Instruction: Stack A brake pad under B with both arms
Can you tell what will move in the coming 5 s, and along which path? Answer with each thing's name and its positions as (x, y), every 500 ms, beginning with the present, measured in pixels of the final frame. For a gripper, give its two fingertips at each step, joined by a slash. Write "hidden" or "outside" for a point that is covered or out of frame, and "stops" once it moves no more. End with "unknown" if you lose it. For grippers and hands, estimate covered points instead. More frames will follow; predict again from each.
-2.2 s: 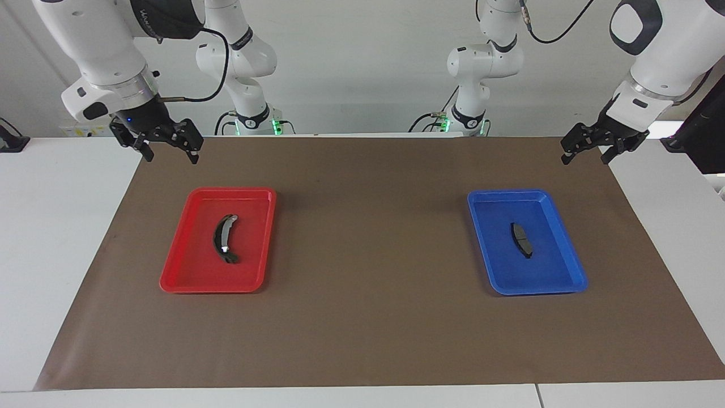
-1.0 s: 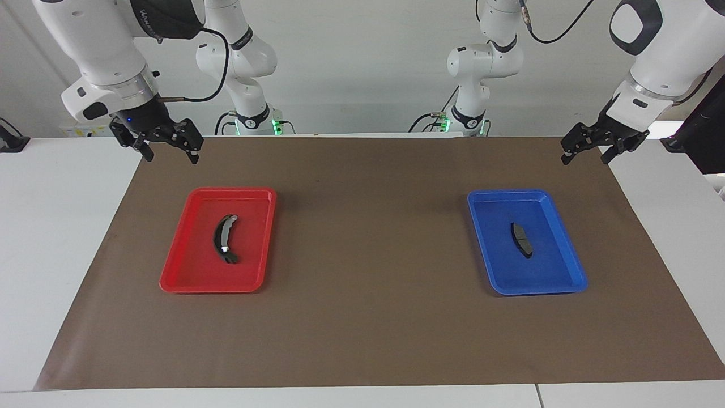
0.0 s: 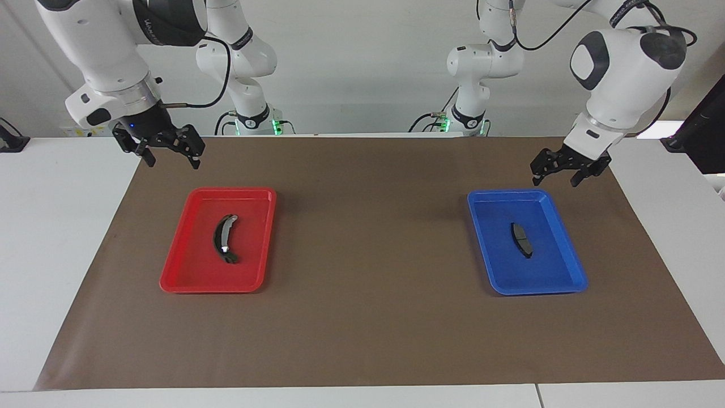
curved brake shoe with silver rib: (225, 239) (225, 239) (225, 239) (225, 239) (225, 239) (225, 239) (224, 238) (218, 238) (219, 236) (250, 236) (295, 240)
small dark flat brake pad: (522, 239) (522, 239) (522, 239) (522, 239) (522, 239) (522, 239) (500, 239) (458, 243) (411, 249) (395, 253) (394, 253)
robot's left gripper: (540, 180)/(576, 181) (522, 212)/(553, 211) (508, 233)/(536, 232) (507, 242)/(534, 240) (508, 241)/(535, 239) (517, 239)/(528, 238) (516, 236)/(528, 236) (446, 234)/(458, 235) (398, 249)/(409, 250) (388, 251)/(400, 252) (393, 247)/(424, 248)
robot's right gripper: (153, 163)/(194, 165) (174, 191)/(212, 191) (197, 228)/(231, 223) (204, 242)/(236, 234) (208, 246)/(239, 238) (210, 244)/(236, 237) (214, 243)/(228, 239) (209, 243)/(224, 242) (204, 238)/(219, 236) (251, 235)/(267, 232) (284, 243)/(300, 240)

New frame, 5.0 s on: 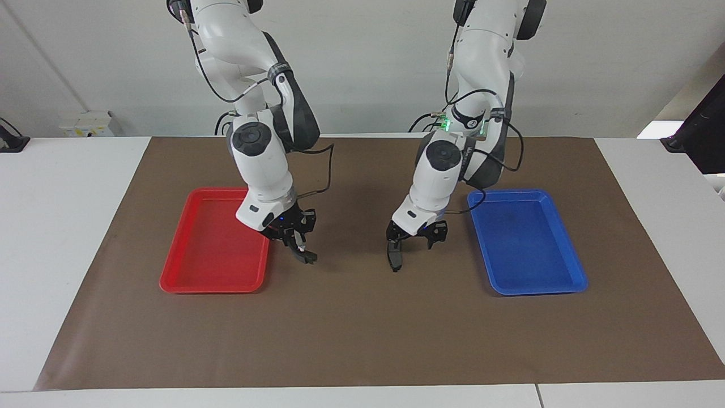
curved brake shoe with silver rib: (298, 240) (351, 247) (376, 248) (390, 249) stops
robot's left gripper: (398, 247)/(429, 247) (498, 221)/(533, 224) (562, 185)/(600, 188) (566, 167)/(605, 170) (568, 148)/(607, 151) (564, 142)/(603, 145) (566, 142)/(604, 145) (566, 142)/(604, 145) (568, 144)/(607, 147) stops
robot's right gripper: (287, 244)/(303, 241) (341, 250)/(356, 249) (367, 249)/(381, 249) (380, 252)/(394, 251) (379, 252)/(397, 251) (348, 247)/(381, 247) (244, 233)/(280, 239) (182, 203)/(219, 210) (154, 163)/(193, 169) (147, 154)/(186, 159) (148, 154)/(187, 159)

